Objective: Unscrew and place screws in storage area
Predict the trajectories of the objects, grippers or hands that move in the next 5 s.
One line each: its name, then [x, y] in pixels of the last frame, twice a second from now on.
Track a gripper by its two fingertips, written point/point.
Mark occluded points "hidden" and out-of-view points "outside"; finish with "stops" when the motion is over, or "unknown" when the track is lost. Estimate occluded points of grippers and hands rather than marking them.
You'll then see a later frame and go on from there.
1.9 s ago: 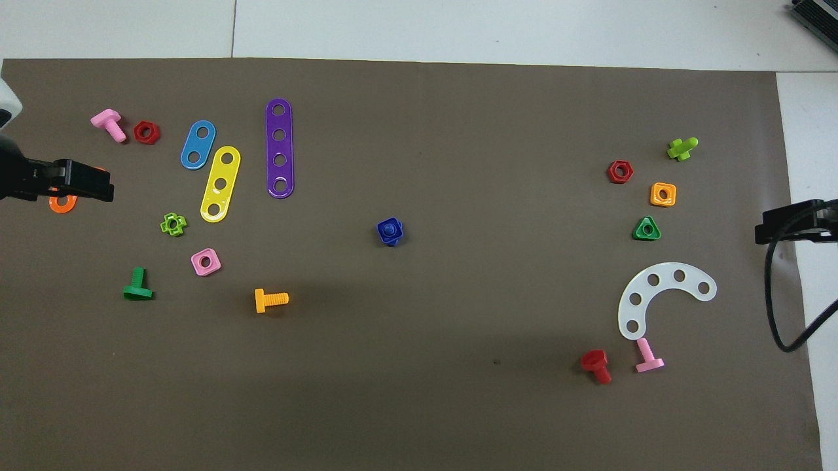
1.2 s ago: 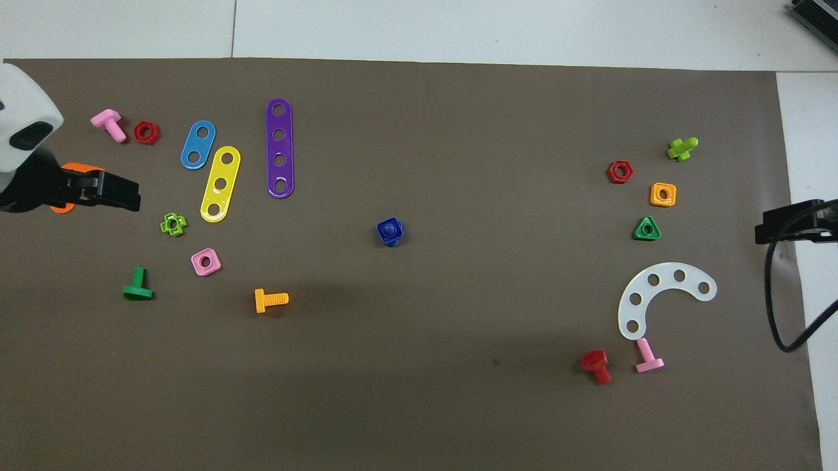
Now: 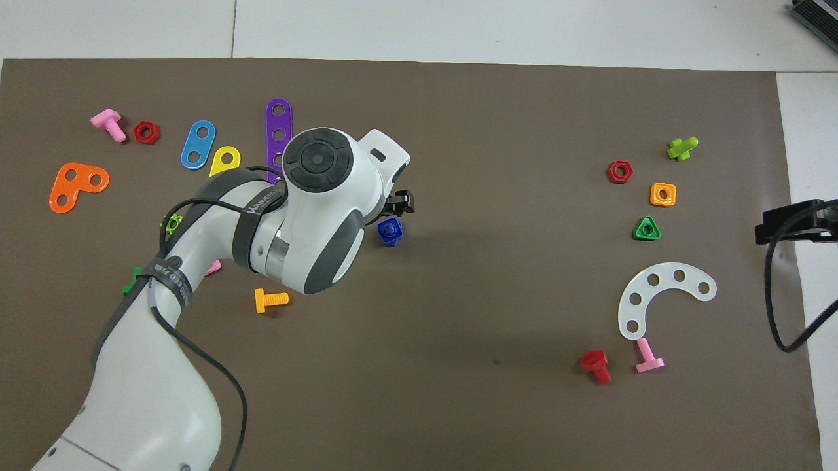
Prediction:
blue square nut: [390, 230] [390, 230] [390, 230] [390, 230] [389, 229] [381, 217] [323, 203] [266, 232] [268, 239] stops
left gripper: [403, 216]/[402, 203] [396, 232]/[399, 213] [390, 240]/[396, 220] [390, 239]/[392, 221] [393, 237]/[386, 221] [388, 222]/[374, 210] [333, 204]/[314, 199] [277, 231]/[256, 230] [282, 236]/[254, 235] [225, 199]/[223, 185] [113, 207]/[113, 193]
right gripper: [756, 226]/[757, 242] [756, 226]/[757, 242] [756, 226]/[757, 242] [756, 226]/[757, 242] [756, 226]/[757, 242] [756, 226]/[757, 242] [756, 226]/[757, 242] [756, 226]/[757, 242] [719, 205]/[720, 221] [466, 179]/[467, 194] [397, 200]/[397, 220]

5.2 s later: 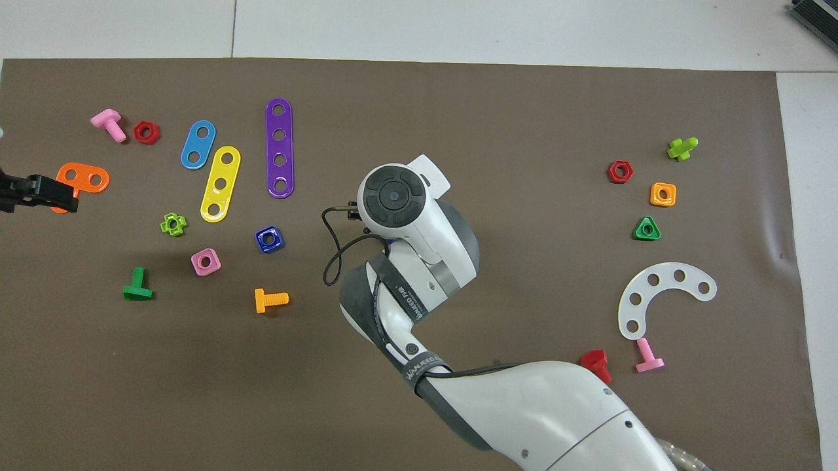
blue triangle-head screw: hidden hidden hidden hidden [522, 195] [611, 225] [601, 230] stops
left gripper: [77, 211]/[77, 198] [80, 216]/[81, 203] [122, 215]/[123, 200] [122, 216]/[123, 201] [112, 215]/[114, 201] [96, 214]/[98, 200] [83, 208]/[84, 194] stops
right gripper: [381, 208]/[381, 229] [388, 220]/[388, 241] [389, 225]/[389, 237] [391, 214]/[391, 225] [522, 187]/[522, 199] [611, 216]/[614, 228] [604, 221]/[607, 234] [623, 182]/[624, 197] [724, 200]/[725, 215] [756, 229]/[758, 244] [750, 233]/[751, 249]

